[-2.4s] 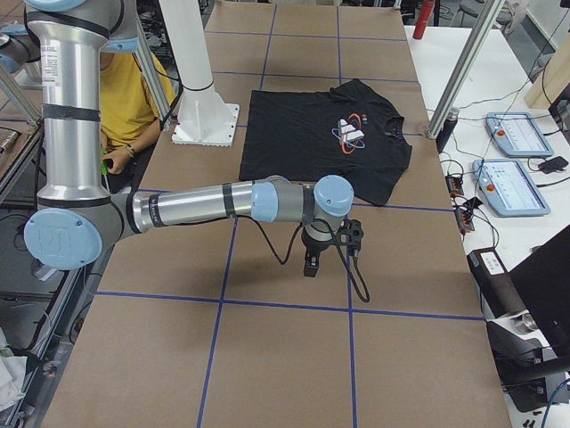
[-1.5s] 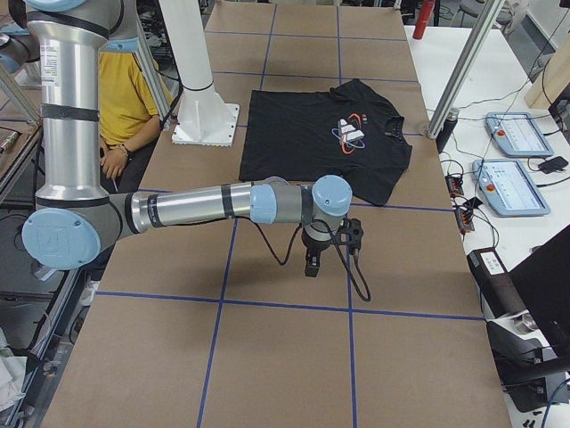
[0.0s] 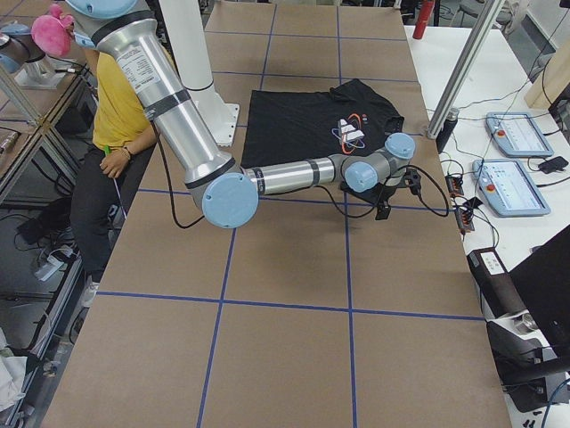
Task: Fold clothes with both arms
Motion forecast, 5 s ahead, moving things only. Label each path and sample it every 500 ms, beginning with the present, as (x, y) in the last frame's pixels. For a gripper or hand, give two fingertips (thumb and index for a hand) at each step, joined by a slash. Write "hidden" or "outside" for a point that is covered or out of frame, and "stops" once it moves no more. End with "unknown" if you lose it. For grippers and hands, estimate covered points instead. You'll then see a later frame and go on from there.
pink plush toy: (53, 33) (63, 67) (74, 102) (85, 136) (91, 140) (97, 142) (103, 143) (105, 140) (106, 136) (106, 132) (101, 126)
hand on the left: (71, 31)/(64, 24) (68, 62)/(58, 58) (64, 93)/(53, 92) (61, 124)/(47, 126) (74, 127)/(62, 133) (87, 128)/(78, 139) (101, 129)/(95, 144) (104, 127)/(97, 141) (104, 125)/(98, 138) (104, 122)/(97, 134) (96, 118)/(91, 130)
hand on the right: (102, 162)/(103, 173) (101, 156)/(98, 167) (100, 149)/(93, 160) (100, 142)/(88, 154) (106, 143)/(94, 155) (112, 143)/(102, 156) (119, 144)/(109, 158) (120, 143)/(110, 155) (120, 140)/(109, 151) (119, 137)/(108, 146) (110, 127)/(102, 137)
robot's left gripper: outside outside outside outside outside outside outside outside outside/(321, 1) outside/(323, 5) (348, 16)/(342, 22)
robot's right gripper: (373, 198)/(378, 219) (381, 195)/(385, 213) (385, 198)/(387, 212) (380, 198)/(382, 211) (380, 203)/(381, 207) (383, 196)/(383, 196) (372, 167)/(372, 167) (373, 150)/(373, 150) (373, 146)/(373, 146) (368, 142)/(368, 147) (350, 133)/(350, 152)

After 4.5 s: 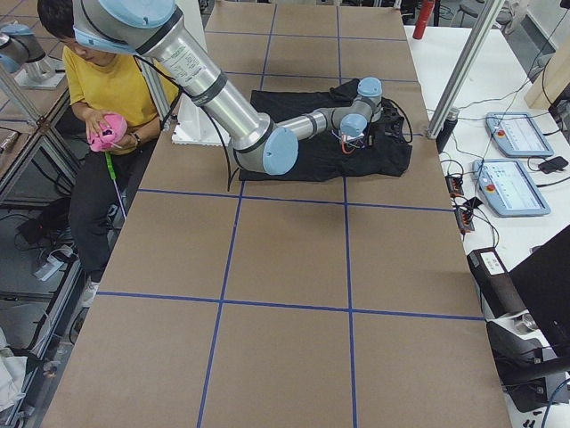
pink plush toy: (107, 132) (102, 127) (97, 122) (93, 118) (96, 117) (99, 116) (99, 117) (99, 118) (100, 117) (102, 116) (100, 123)
hand on the left: (104, 122)/(98, 135) (96, 118)/(91, 130) (88, 114)/(85, 126) (82, 111)/(80, 123) (81, 111)/(81, 121) (80, 111)/(83, 120) (78, 111)/(83, 121) (78, 112)/(82, 122) (80, 112)/(82, 121) (82, 111)/(82, 121) (84, 114)/(81, 124)
hand on the right: (120, 138)/(109, 147) (111, 128)/(103, 138) (102, 118)/(97, 128) (94, 110)/(93, 120) (94, 110)/(93, 120) (94, 110)/(93, 120) (96, 111)/(94, 120) (98, 112)/(96, 120) (98, 112)/(96, 121) (99, 113)/(96, 121) (100, 116)/(98, 125)
robot's left gripper: outside/(323, 4) (346, 14)/(340, 20) (353, 48)/(348, 53) (352, 67)/(348, 72) (355, 73)/(352, 77) (356, 75)/(353, 79) (356, 77)/(354, 81) (356, 79)/(354, 81) (355, 76)/(355, 76) (355, 80)/(355, 80) (364, 92)/(364, 92)
robot's right gripper: (368, 143)/(368, 147) (352, 134)/(352, 151) (342, 147)/(340, 167) (335, 155)/(333, 177) (335, 157)/(332, 179) stops

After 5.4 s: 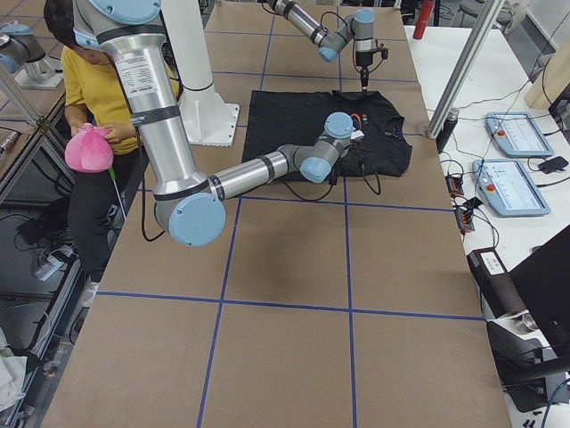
pink plush toy: (89, 150) (82, 143) (89, 136) (99, 131) (94, 133) (96, 132) (100, 131) stops
hand on the left: (85, 128)/(77, 136) (87, 128)/(78, 136) (86, 128)/(79, 137) (85, 128)/(79, 139) (82, 125)/(72, 133) (77, 106)/(67, 110) (71, 84)/(61, 83) (66, 62)/(55, 56) (68, 62)/(57, 56) (69, 63)/(59, 56) (69, 64)/(61, 57)
hand on the right: (104, 128)/(103, 137) (105, 129)/(105, 139) (104, 133)/(102, 142) (103, 135)/(98, 145) (106, 126)/(98, 146) (111, 126)/(102, 147) (117, 128)/(106, 147) stops
robot's left gripper: (363, 95)/(363, 95) (362, 90)/(362, 93) (348, 77)/(348, 79) (341, 73)/(340, 75) (338, 71)/(336, 72) (338, 69)/(336, 70) (337, 69)/(336, 70) (337, 70)/(335, 71) (336, 70)/(335, 72) (315, 70)/(317, 71) (276, 77)/(280, 79)
robot's right gripper: (335, 160)/(333, 182) (334, 158)/(331, 180) (317, 154)/(306, 172) (288, 163)/(273, 179) (265, 169)/(251, 183) (249, 173)/(237, 186) (244, 173)/(233, 184) (240, 176)/(235, 182) (238, 176)/(238, 177) (237, 173)/(237, 173) (234, 167)/(234, 167)

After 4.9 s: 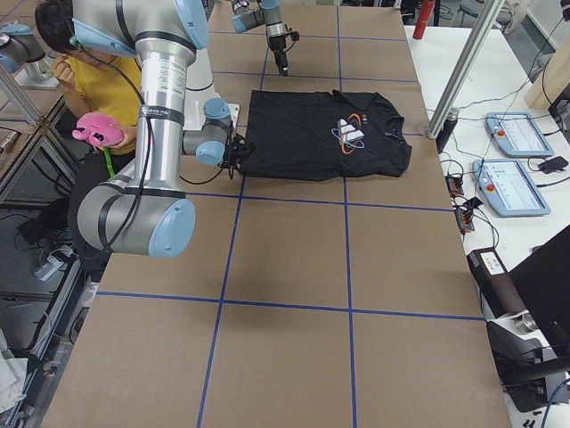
pink plush toy: (100, 130) (100, 130) (100, 130) (102, 134) (105, 139) (107, 142) (107, 139) (107, 135) (106, 130) stops
hand on the left: (69, 64)/(61, 57) (70, 65)/(64, 57) (72, 66)/(68, 56) (80, 84)/(75, 79) (90, 107)/(82, 109) (97, 124)/(88, 132) (95, 123)/(88, 135) (93, 122)/(88, 138) (92, 119)/(89, 134) (90, 117)/(89, 130) (92, 116)/(91, 130)
hand on the right: (120, 129)/(109, 146) (120, 129)/(109, 146) (120, 129)/(109, 146) (122, 131)/(112, 150) (124, 134)/(116, 154) (126, 136)/(119, 157) (126, 136)/(119, 155) (126, 136)/(119, 153) (126, 136)/(116, 151) (126, 136)/(112, 150) outside
robot's left gripper: (283, 75)/(287, 76) (259, 82)/(264, 87) (251, 86)/(255, 92) (253, 88)/(255, 92) (253, 88)/(256, 93) (252, 89)/(255, 94) (252, 90)/(254, 94) (253, 91)/(254, 93) (254, 89)/(254, 89) (252, 82)/(252, 82) (252, 71)/(252, 71)
robot's right gripper: (235, 168)/(235, 168) (234, 166)/(234, 166) (234, 166)/(234, 166) (234, 167)/(234, 167) (234, 167)/(234, 167) (234, 167)/(234, 167) (234, 167)/(234, 167) (234, 167)/(234, 167) (234, 166)/(234, 166) (225, 163)/(225, 163) (220, 160)/(219, 160)

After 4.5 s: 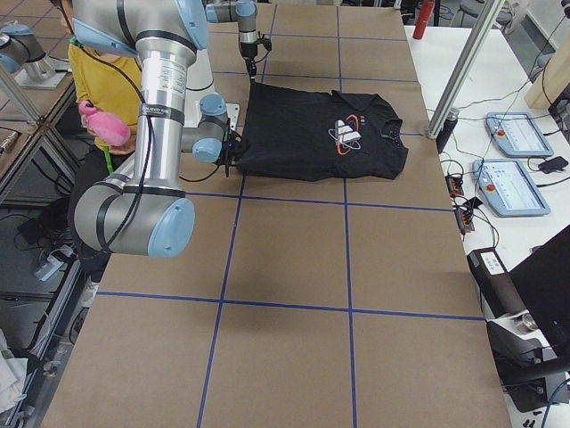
black printed T-shirt: (321, 134) (316, 134) (311, 134) (309, 134) (312, 134) (320, 135) (330, 135) (339, 135) (343, 137) (345, 138) (347, 139)
pink plush toy: (106, 125) (107, 127) (108, 129) (105, 132) (97, 130) (94, 124) (99, 125) (104, 126) (95, 117) (82, 105) (70, 97)
hand on the left: (90, 117)/(89, 130) (92, 116)/(91, 130) (93, 115)/(93, 130) (94, 116)/(90, 129) (89, 116)/(81, 122) (82, 113)/(73, 114) (84, 114)/(78, 121) (86, 116)/(83, 128) (82, 111)/(77, 121) (76, 103)/(69, 110) (72, 99)/(63, 102)
hand on the right: (126, 136)/(112, 150) outside outside outside outside outside outside (121, 134)/(110, 147) (120, 124)/(109, 136) (119, 111)/(106, 120) (118, 102)/(104, 109)
robot's left gripper: (252, 83)/(252, 83) (252, 72)/(252, 72) (254, 68)/(254, 68) (253, 67)/(253, 67) (254, 66)/(254, 66) (280, 60)/(280, 60) (314, 59)/(314, 59) (330, 65)/(330, 65) (348, 69)/(348, 69) (359, 75)/(359, 76) (368, 79)/(369, 79)
robot's right gripper: (226, 163)/(226, 164) (220, 160)/(220, 160) (218, 160)/(218, 160) (216, 161)/(216, 161) (224, 159)/(224, 159) (250, 153)/(250, 154) (290, 148)/(290, 148) (323, 158)/(323, 158) (347, 165)/(347, 165) (360, 171)/(360, 171) (370, 175)/(370, 176)

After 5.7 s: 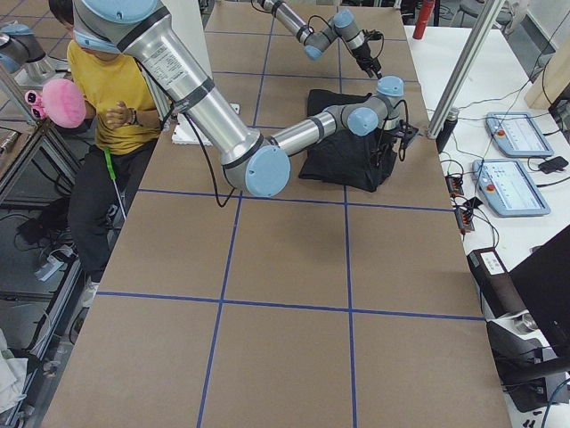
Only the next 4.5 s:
pink plush toy: (60, 103) (67, 111) (75, 120) (81, 128) (80, 136) (85, 138) (91, 138) (97, 139) (102, 141) (107, 140)
hand on the left: (74, 107)/(64, 111) (71, 112)/(61, 120) (68, 117)/(58, 129) (67, 121)/(57, 135) (72, 120)/(61, 126) (78, 119)/(68, 125) (85, 118)/(75, 125) (90, 117)/(82, 125) stops
hand on the right: (118, 103)/(106, 112) (117, 112)/(106, 123) (117, 121)/(107, 134) (117, 130)/(109, 146) (124, 143)/(121, 162) (124, 144)/(118, 164) (121, 143)/(113, 163) (121, 142)/(111, 161) (125, 140)/(117, 158) (131, 140)/(124, 156)
robot's right gripper: (383, 155)/(371, 169) (349, 165)/(331, 179) (325, 163)/(308, 177) (315, 165)/(299, 179) (311, 168)/(297, 180) (306, 174)/(302, 177) (297, 169)/(297, 169) (297, 167)/(297, 167) (305, 169)/(296, 175) (307, 168)/(294, 178)

